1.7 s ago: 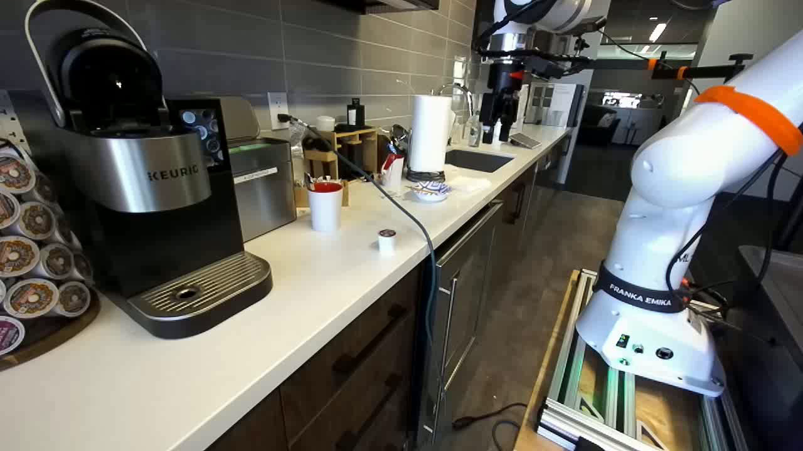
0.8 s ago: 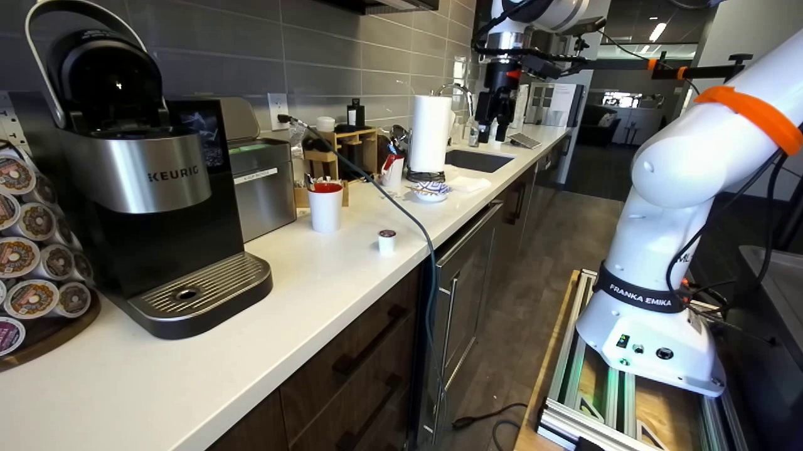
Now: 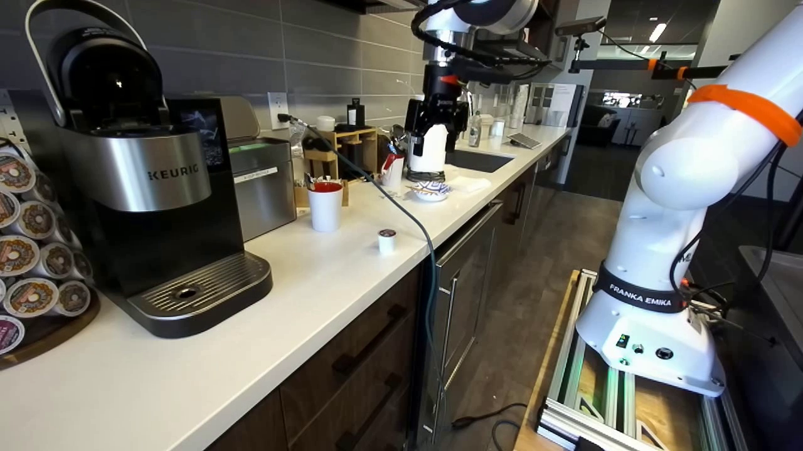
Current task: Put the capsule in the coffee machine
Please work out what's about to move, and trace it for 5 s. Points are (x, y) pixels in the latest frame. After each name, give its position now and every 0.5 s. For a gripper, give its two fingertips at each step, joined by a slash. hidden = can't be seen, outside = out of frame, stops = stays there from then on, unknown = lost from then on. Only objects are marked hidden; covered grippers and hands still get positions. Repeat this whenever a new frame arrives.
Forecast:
gripper: (448, 153)/(419, 157) (446, 154)/(417, 158) (420, 170)/(391, 176) (415, 206)/(390, 217) (406, 209)/(382, 220) (395, 225)/(372, 236) (399, 231)/(375, 242) stops

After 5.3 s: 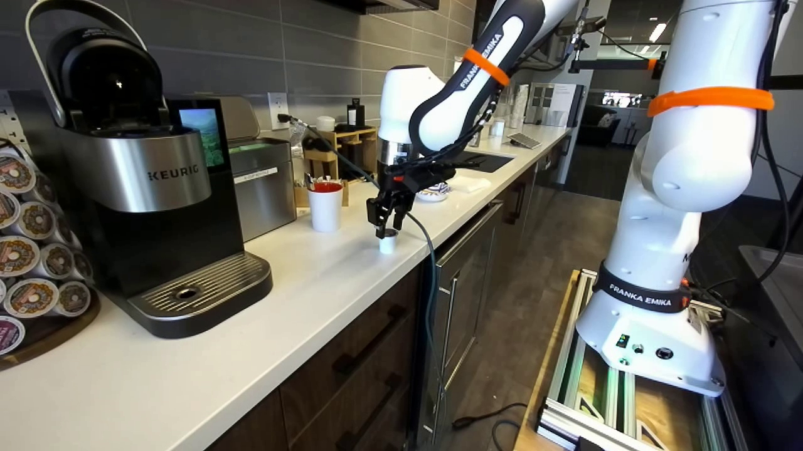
white coffee capsule: (386, 242) (388, 241) (389, 240) (389, 239) (390, 239) (390, 239) (390, 239) (390, 239) (381, 218) (364, 177) (347, 136)
gripper: (395, 228)/(380, 237) (395, 229)/(380, 237) (385, 226)/(381, 228) (388, 215)/(378, 221) (404, 214)/(381, 226) (405, 222)/(381, 235) (401, 228)/(379, 240) (398, 230)/(379, 240) (394, 231)/(380, 239) (388, 214)/(375, 222) (362, 141)/(352, 150)

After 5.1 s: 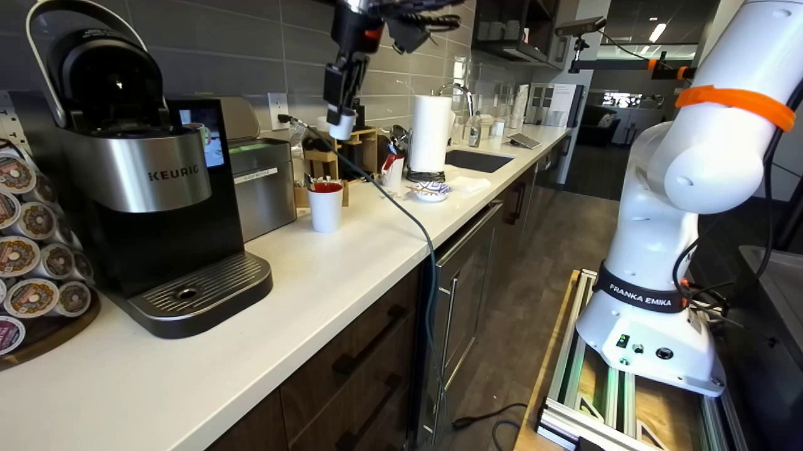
white coffee capsule: (343, 125) (311, 101) (277, 69) (203, 63) (172, 70) (168, 78) (164, 85) (160, 99) (153, 95) (150, 103) (148, 111)
gripper: (343, 113)/(333, 122) (304, 83)/(297, 90) (283, 59)/(276, 67) (190, 29)/(181, 36) (159, 58)/(149, 65) (171, 77)/(152, 83) (165, 69)/(137, 73) (169, 84)/(136, 90) (165, 81)/(129, 86) (162, 89)/(125, 95) (161, 95)/(124, 102)

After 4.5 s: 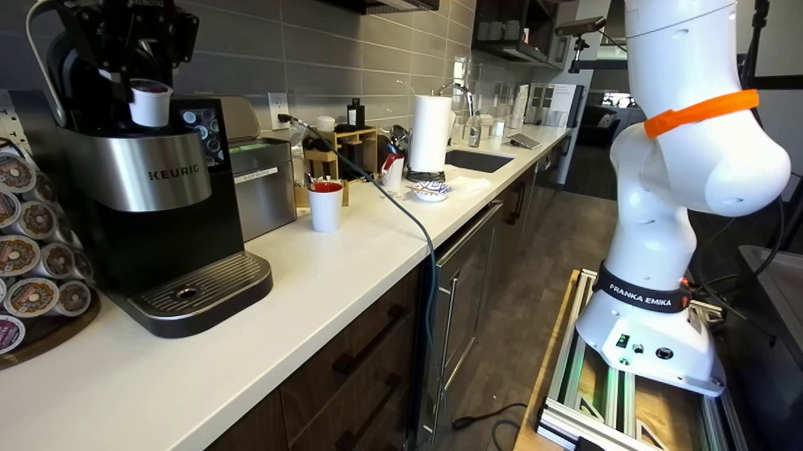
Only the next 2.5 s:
white coffee capsule: (151, 103) (148, 111) (145, 118) (145, 124) (146, 129) (147, 134)
gripper: (162, 89)/(125, 95) (161, 95)/(124, 101) (158, 100)/(121, 107) (166, 95)/(102, 105) (182, 72)/(112, 69) (272, 71)/(222, 63)

